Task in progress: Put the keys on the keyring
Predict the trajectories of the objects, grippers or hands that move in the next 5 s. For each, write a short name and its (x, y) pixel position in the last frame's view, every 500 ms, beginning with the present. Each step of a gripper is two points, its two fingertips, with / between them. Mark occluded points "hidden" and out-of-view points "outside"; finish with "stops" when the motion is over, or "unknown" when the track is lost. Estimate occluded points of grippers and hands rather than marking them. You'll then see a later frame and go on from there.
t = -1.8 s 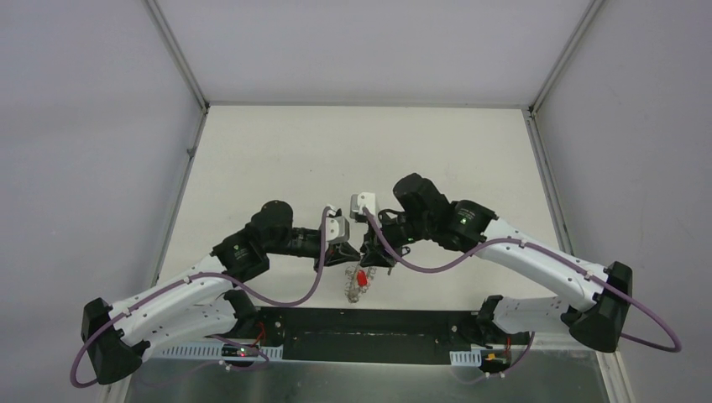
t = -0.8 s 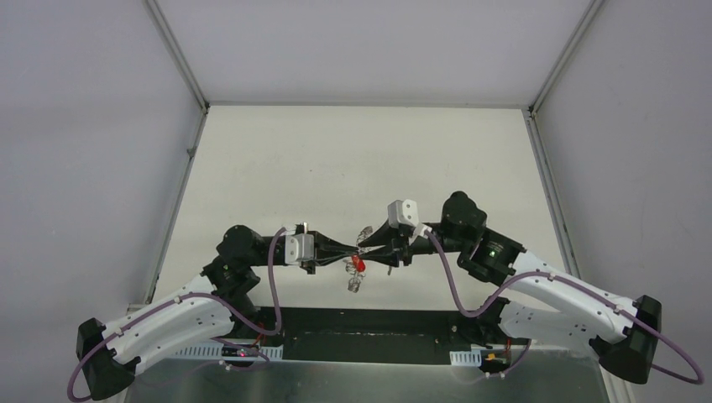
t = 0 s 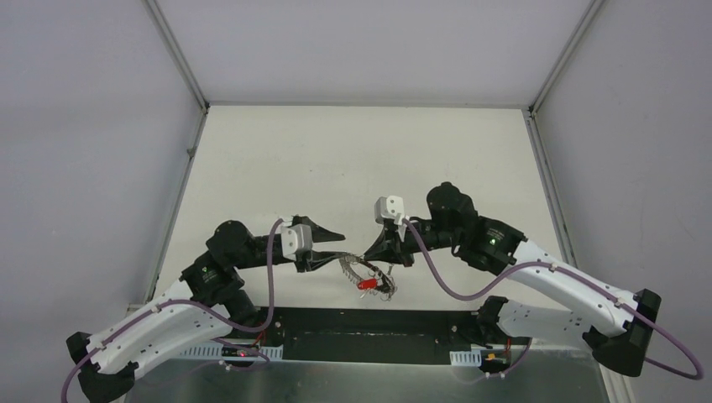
large metal keyring with small rings: (367, 276) (364, 278) (360, 277) (360, 276) (360, 274) (359, 262) (358, 261) (359, 268) (361, 276) stops
key with red tag: (367, 286) (364, 286) (358, 281) (356, 281) (357, 281) (357, 269) (353, 268) (355, 275) (359, 281) stops
robot's left gripper: (344, 236)/(347, 249) (352, 246)/(354, 256) (361, 255)/(362, 259) (363, 258)/(363, 258) (355, 254)/(355, 254) (353, 251)/(353, 251) (354, 248)/(354, 248) (345, 240)/(348, 253) (353, 245)/(354, 258) (359, 254)/(359, 261) (363, 255)/(363, 263)
robot's right gripper: (363, 258)/(363, 258) (364, 259)/(364, 259) (363, 260)/(363, 260) (363, 262)/(363, 258) (370, 259)/(375, 228) (364, 260)/(363, 245) (355, 254)/(355, 253) (360, 260)/(360, 260) stops

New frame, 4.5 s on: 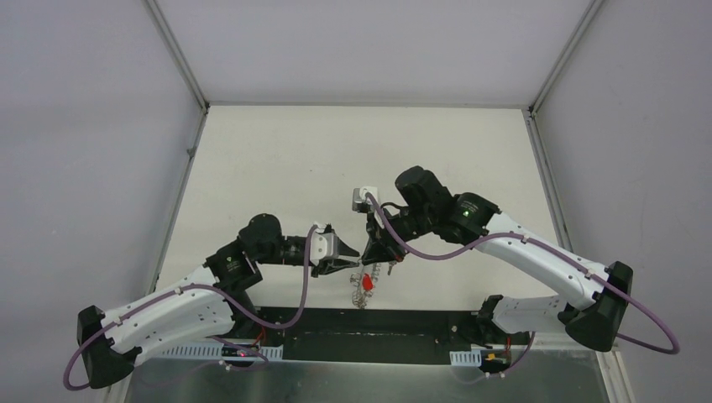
large metal keyring with small rings: (364, 279) (365, 279) (366, 274) (367, 268) (373, 270) (375, 273) (367, 261) (369, 263) (364, 269) (363, 273) (375, 277)
key with red tag: (366, 284) (363, 285) (362, 280) (364, 274) (374, 277) (378, 278) (369, 268) (369, 272) (356, 277) (354, 281) (373, 287)
robot's left gripper: (359, 254)/(359, 261) (363, 255)/(363, 263) (363, 259)/(363, 259) (362, 254)/(362, 254) (363, 250)/(363, 250) (363, 251)/(363, 251) (362, 252)/(362, 252) (351, 241)/(353, 254) (360, 251)/(360, 258) (361, 258)/(361, 261) (365, 260)/(365, 262)
robot's right gripper: (362, 262)/(362, 262) (361, 262)/(361, 262) (358, 268)/(361, 244) (375, 269)/(380, 229) (363, 255)/(363, 240) (361, 257)/(360, 247) (357, 253)/(357, 253) (364, 258)/(364, 258) stops

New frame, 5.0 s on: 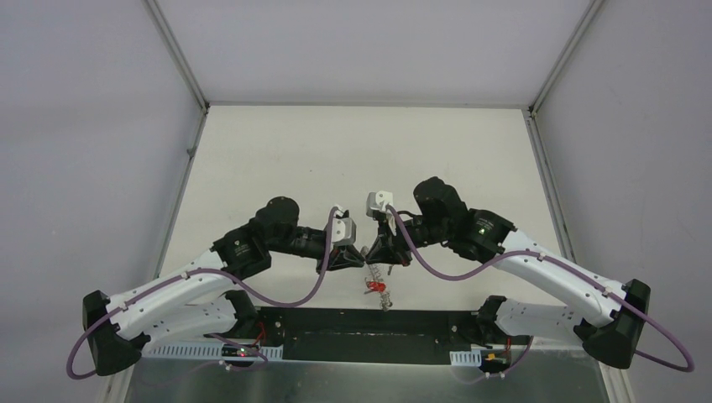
large metal keyring with small rings: (376, 277) (374, 272) (358, 274) (362, 275) (360, 274) (354, 278) (358, 280) stops
key with red tag: (375, 287) (374, 280) (351, 281) stops
robot's right gripper: (365, 261)/(365, 261) (365, 262)/(365, 260) (374, 267)/(375, 248) (372, 275)/(372, 268) (362, 267)/(363, 257) (363, 263)/(363, 263) stops

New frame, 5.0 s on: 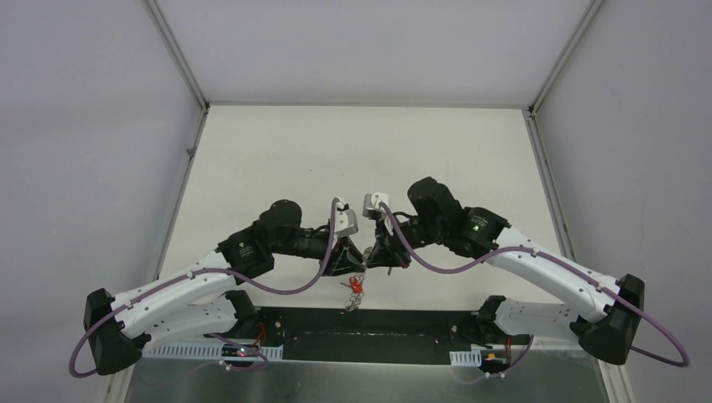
large metal keyring with small rings: (360, 278) (361, 275) (369, 272) (365, 271) (363, 282) (366, 273) (363, 270) (360, 267) (366, 259) (392, 231) (417, 213)
key with red tag: (354, 285) (356, 279) (367, 278) (364, 277) (358, 288) (375, 293) (368, 290) (354, 293) (359, 282) (384, 251) (401, 237)
robot's left gripper: (365, 259)/(366, 267) (366, 262)/(366, 262) (366, 262)/(366, 262) (362, 257)/(362, 257) (363, 254)/(363, 254) (363, 251)/(363, 251) (362, 250)/(362, 250) (362, 252)/(362, 252) (349, 234)/(353, 261) (316, 219)/(337, 242) (332, 235)/(358, 241)
robot's right gripper: (366, 265)/(366, 265) (366, 265)/(366, 265) (367, 271)/(371, 244) (379, 262)/(382, 246) (363, 258)/(363, 255) (365, 255)/(365, 250) (365, 253)/(366, 250) (365, 254)/(365, 254) (369, 248)/(369, 248) (394, 213)/(394, 213) (425, 196)/(425, 196)

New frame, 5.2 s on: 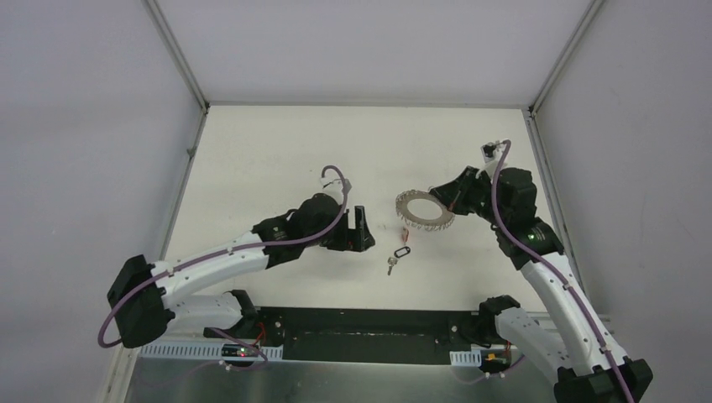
large metal keyring with small rings: (425, 209) (439, 212) (446, 222) (450, 220) (452, 218) (442, 221) (412, 231) (383, 249) (368, 260) stops
key with red tag: (405, 235) (416, 214) hidden hidden (424, 237) (420, 235) (396, 249) (372, 277) (362, 290) (367, 291) (372, 292)
key with black tag: (397, 259) (397, 259) (397, 259) (395, 259) (391, 258) (376, 251) (350, 238) (347, 234) (356, 240) (360, 246) (365, 252)
robot's left gripper: (347, 238)/(371, 243) (383, 259)/(401, 266) (390, 260)/(400, 267) (394, 256)/(404, 263) (391, 256)/(391, 256) (379, 249)/(379, 249) (340, 234)/(340, 234) (340, 232)/(340, 232) (360, 241)/(360, 241) (366, 248)/(366, 248) (366, 249)/(366, 249)
robot's right gripper: (432, 190)/(432, 190) (448, 196)/(448, 196) (464, 209)/(464, 209) (467, 210)/(467, 210) (467, 211)/(467, 211) (454, 213)/(454, 213) (414, 214)/(414, 214) (384, 233)/(384, 233) (374, 248)/(374, 248) stops

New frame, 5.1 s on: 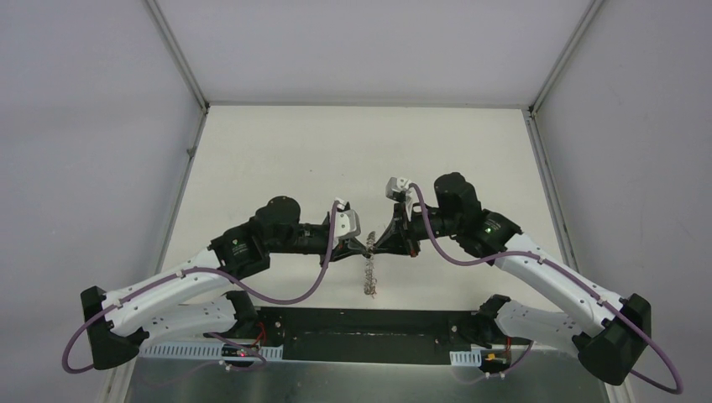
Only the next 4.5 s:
key with black tag: (366, 253) (361, 254) (360, 258) (366, 262) (370, 265) stops
robot's left gripper: (366, 249)/(366, 249) (363, 251)/(363, 251) (357, 254)/(357, 254) (365, 257)/(365, 257) (373, 258)/(373, 258) (371, 252)/(371, 252) (368, 255)/(368, 255) (365, 255)/(365, 255) (362, 250)/(365, 257) (364, 254)/(364, 266)

